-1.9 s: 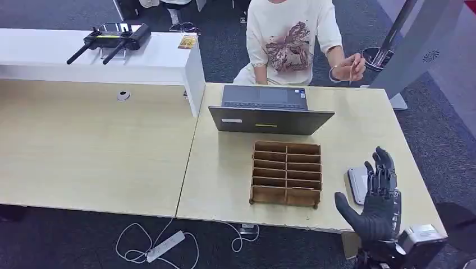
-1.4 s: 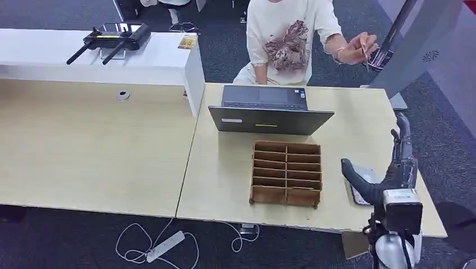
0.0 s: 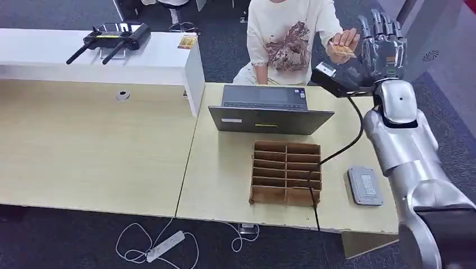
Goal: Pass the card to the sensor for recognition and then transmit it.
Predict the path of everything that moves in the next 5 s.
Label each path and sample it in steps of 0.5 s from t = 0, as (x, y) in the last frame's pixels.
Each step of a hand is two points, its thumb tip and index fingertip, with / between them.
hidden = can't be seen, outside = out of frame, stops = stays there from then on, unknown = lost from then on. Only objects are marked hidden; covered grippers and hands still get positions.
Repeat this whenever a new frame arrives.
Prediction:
yellow printed card: (344, 51) (354, 67) (359, 63) (362, 53) (358, 50) (352, 50) (346, 50) (369, 58) (398, 77) (406, 107) (408, 131)
robot hand: (351, 71)/(361, 17) (355, 75)/(366, 27) (359, 68)/(367, 35) (364, 58)/(367, 43) (363, 54)/(367, 43) (361, 52)/(366, 41) (359, 49)/(366, 39) (385, 57)/(389, 49) (413, 79)/(418, 71) (420, 109)/(425, 102) (421, 132)/(425, 126)
human hand on the right: (335, 45)/(338, 36) (340, 60)/(345, 57) (346, 59)/(351, 54) (351, 54)/(357, 46) (342, 68)/(346, 63) (328, 86)/(332, 86) (315, 103)/(318, 109) stops

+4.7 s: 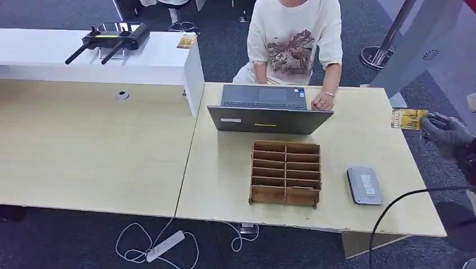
yellow printed card: (410, 119) (406, 139) (399, 153) (394, 167) (390, 175) (385, 178) (380, 180) (377, 184) (375, 185) (374, 185) (371, 182)
robot hand: (423, 121)/(428, 114) (419, 140)/(423, 134) (412, 153)/(416, 147) (407, 166)/(411, 160) (404, 173)/(407, 167) (398, 176)/(401, 169) (393, 178)/(396, 171) (390, 180)/(393, 173) (387, 181)/(390, 174) (386, 182)/(389, 174) (383, 178)/(387, 172)

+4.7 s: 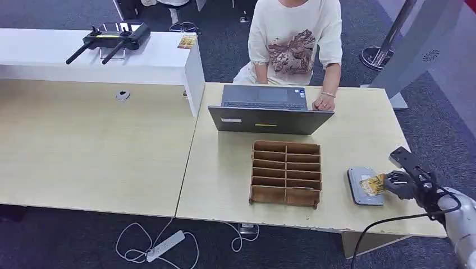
yellow printed card: (374, 185) (370, 181) (369, 166) (369, 144) (369, 116) (374, 86) (360, 61) (337, 46) (329, 43) stops
robot hand: (385, 182)/(388, 175) (382, 175)/(386, 169) (382, 162)/(385, 155) (382, 142)/(385, 134) (383, 115)/(388, 106) (388, 86)/(392, 76) (370, 61)/(373, 49) (342, 46)/(343, 30) (334, 45)/(334, 26) (332, 47)/(332, 21) (335, 51)/(334, 15)
human hand on the right: (313, 104)/(317, 110) (313, 104)/(317, 110) (313, 104)/(317, 110) (313, 104)/(317, 110) (314, 104)/(318, 110) (314, 104)/(318, 110) (314, 104)/(318, 110) (315, 97)/(319, 101) (320, 61)/(325, 59) (322, 46)/(328, 41) (322, 45)/(329, 40)

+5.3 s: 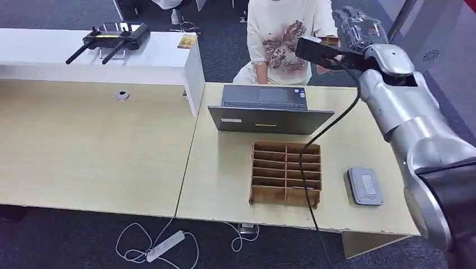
yellow printed card: (329, 42) (334, 85) (328, 105) (324, 106) (330, 105) (332, 104) hidden hidden hidden hidden hidden
robot hand: (336, 54)/(335, 12) (354, 38)/(365, 13) (380, 63)/(393, 40) (402, 114)/(413, 81) (392, 166)/(422, 131) (362, 200)/(410, 168) (346, 199)/(380, 162) (336, 197)/(360, 157) (337, 192)/(358, 155) (333, 192)/(352, 155) (325, 196)/(341, 159)
human hand on the right: (322, 45)/(329, 39) (332, 82)/(337, 82) (329, 99)/(334, 102) (324, 99)/(328, 106) (325, 95)/(329, 103) (324, 93)/(329, 100) stops

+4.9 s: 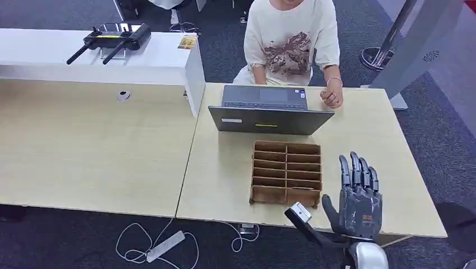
robot hand: (325, 197)/(342, 157) (326, 195)/(334, 167) (324, 198)/(336, 163) (320, 198)/(329, 166) (317, 198)/(324, 170) (312, 199)/(319, 170) (306, 200)/(311, 172) (300, 201)/(305, 173) (297, 201)/(301, 172) (297, 201)/(301, 176) (298, 202)/(300, 180)

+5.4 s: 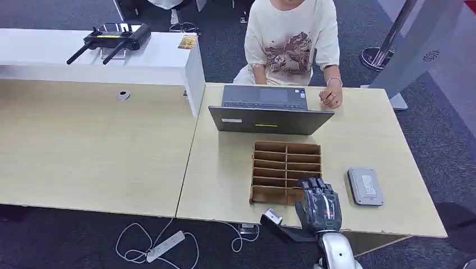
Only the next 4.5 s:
yellow printed card: (303, 190) (303, 192) (303, 194) (303, 194) (305, 191) (306, 189) (306, 186) (305, 179) (306, 154) (309, 129)
robot hand: (298, 202)/(300, 183) (299, 200)/(300, 185) (299, 197)/(300, 188) (299, 196)/(300, 188) (300, 193)/(301, 185) (298, 189)/(301, 181) (299, 186)/(301, 178) (300, 180)/(301, 172) (300, 155)/(303, 147) (301, 129)/(306, 123)

